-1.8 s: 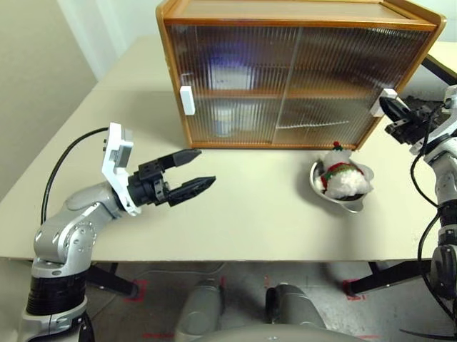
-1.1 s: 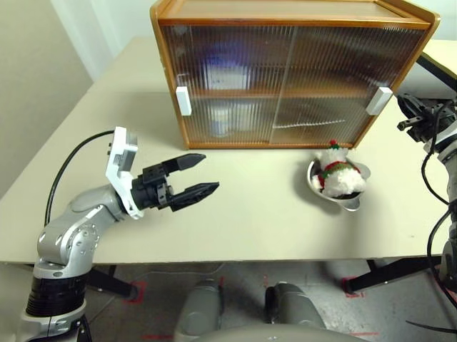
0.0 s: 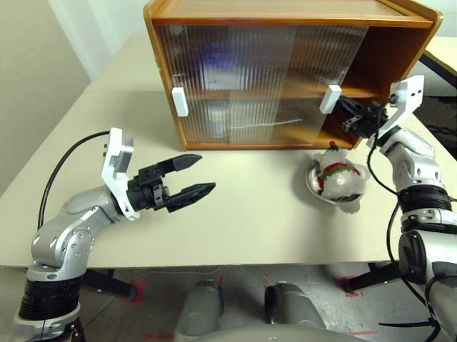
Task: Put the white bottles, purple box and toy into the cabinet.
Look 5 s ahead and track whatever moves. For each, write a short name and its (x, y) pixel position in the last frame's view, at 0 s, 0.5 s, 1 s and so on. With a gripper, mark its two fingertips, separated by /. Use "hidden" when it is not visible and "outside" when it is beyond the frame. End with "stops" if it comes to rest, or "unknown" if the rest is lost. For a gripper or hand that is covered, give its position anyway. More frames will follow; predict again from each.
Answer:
ribbed glass sliding door with white handle: (286, 83) (246, 83) (253, 81) (245, 81) (253, 81) (258, 81) (264, 81) (261, 80) (263, 81) (261, 80) (256, 80)
white plush toy with scarf: (340, 175) (341, 176) (348, 179) (343, 176) (351, 152) (357, 121) (363, 89) (372, 60) (371, 63) (364, 68) (358, 67)
steel bowl with handles: (338, 184) (339, 185) (346, 188) (341, 186) (347, 188) (350, 189) (354, 190) (353, 190) (354, 191) (353, 190) (348, 186)
left gripper: (202, 157)/(216, 185) (204, 144)/(219, 172) (199, 136)/(214, 163) (201, 137)/(216, 165) (200, 136)/(215, 165) (199, 136)/(214, 165) (199, 135)/(214, 165) (196, 136)/(212, 163) stops
right gripper: (336, 99)/(339, 96) (294, 105)/(297, 102) (336, 107)/(341, 102) (346, 152)/(362, 144) (348, 137)/(359, 131) (354, 110)/(363, 105) (361, 83)/(368, 80) (374, 53)/(380, 49) (380, 53)/(387, 44) (385, 75)/(393, 67) (383, 135)/(392, 140)

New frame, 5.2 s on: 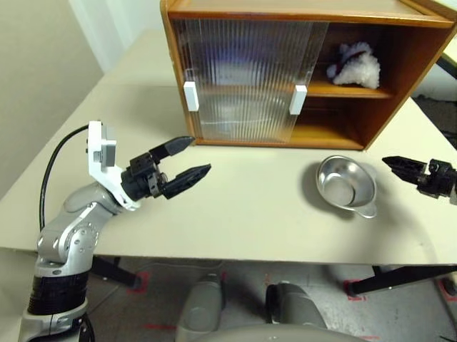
ribbed glass sliding door with white handle: (253, 80) (256, 81) (259, 83) (254, 81) (254, 81) (245, 80) (244, 80) (243, 80) (243, 80) (249, 79) (248, 79)
white plush toy with scarf: (356, 66) (358, 68) (361, 71) (357, 68) (357, 67) (346, 64) (344, 63) (344, 63) (344, 63) (352, 64) (352, 64)
steel bowl with handles: (346, 185) (348, 186) (346, 182) (344, 162) (341, 131) (328, 125) (317, 122) stops
right gripper: (382, 159)/(391, 169) (361, 164)/(369, 173) (364, 158)/(367, 162) (368, 143)/(371, 143) (370, 124)/(372, 123) (354, 123)/(358, 122) (340, 120)/(343, 119) (335, 118)/(339, 116) (332, 117)/(341, 111) (338, 114)/(352, 105) (337, 115)/(345, 109)

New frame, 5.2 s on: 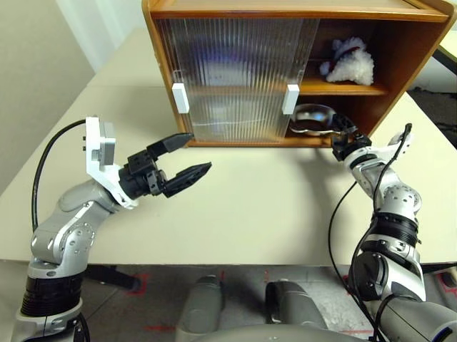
ribbed glass sliding door with white handle: (246, 79) (247, 79) (248, 79) (254, 80) (259, 80) (253, 80) (247, 80) (247, 80) (251, 80) (264, 79) (288, 79)
white plush toy with scarf: (348, 63) (350, 63) (352, 64) (359, 66) (365, 67) (357, 65) (350, 64) (350, 64) (352, 64) (353, 65) (348, 64)
steel bowl with handles: (313, 120) (316, 118) (320, 116) (325, 119) (329, 119) (323, 117) (318, 116) (318, 116) (319, 117) (320, 118) (316, 116)
left gripper: (193, 135)/(211, 163) (193, 134)/(211, 162) (193, 133)/(211, 160) (193, 131)/(211, 160) (193, 131)/(211, 160) (194, 131)/(212, 160) (196, 132)/(213, 160) (197, 129)/(214, 157) (198, 130)/(215, 157) (201, 131)/(217, 159) (202, 128)/(218, 157)
right gripper: (332, 116)/(337, 114) (317, 111)/(321, 109) (306, 107)/(309, 105) (305, 140)/(307, 138) (272, 115)/(273, 113) (279, 108)/(281, 105) (291, 101)/(293, 99) (276, 101)/(278, 99) (278, 100)/(280, 98) (288, 100)/(291, 98) (313, 99)/(316, 97)

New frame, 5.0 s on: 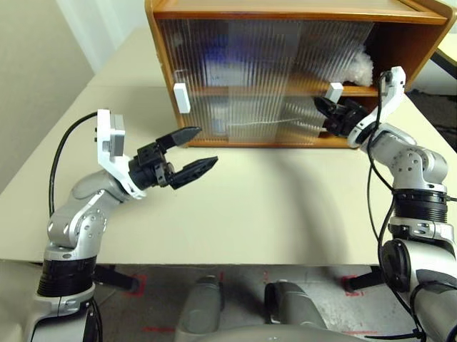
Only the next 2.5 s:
ribbed glass sliding door with white handle: (288, 79) (313, 79) (328, 78) (327, 79) (332, 79) (336, 81)
white plush toy with scarf: (348, 64) (336, 62) (332, 61) (329, 61) (333, 62) (338, 63)
steel bowl with handles: (316, 116) (307, 115) (304, 114) (300, 113) (304, 114) (308, 116)
left gripper: (202, 128)/(218, 157) (204, 127)/(218, 155) (204, 127)/(218, 155) (190, 135)/(207, 160) (142, 149)/(166, 162) (106, 156)/(136, 158)
right gripper: (313, 99)/(316, 97) (340, 98)/(342, 96) (353, 96)/(356, 94) (340, 120)/(342, 118) (371, 150)/(379, 148) (383, 142)/(407, 144)

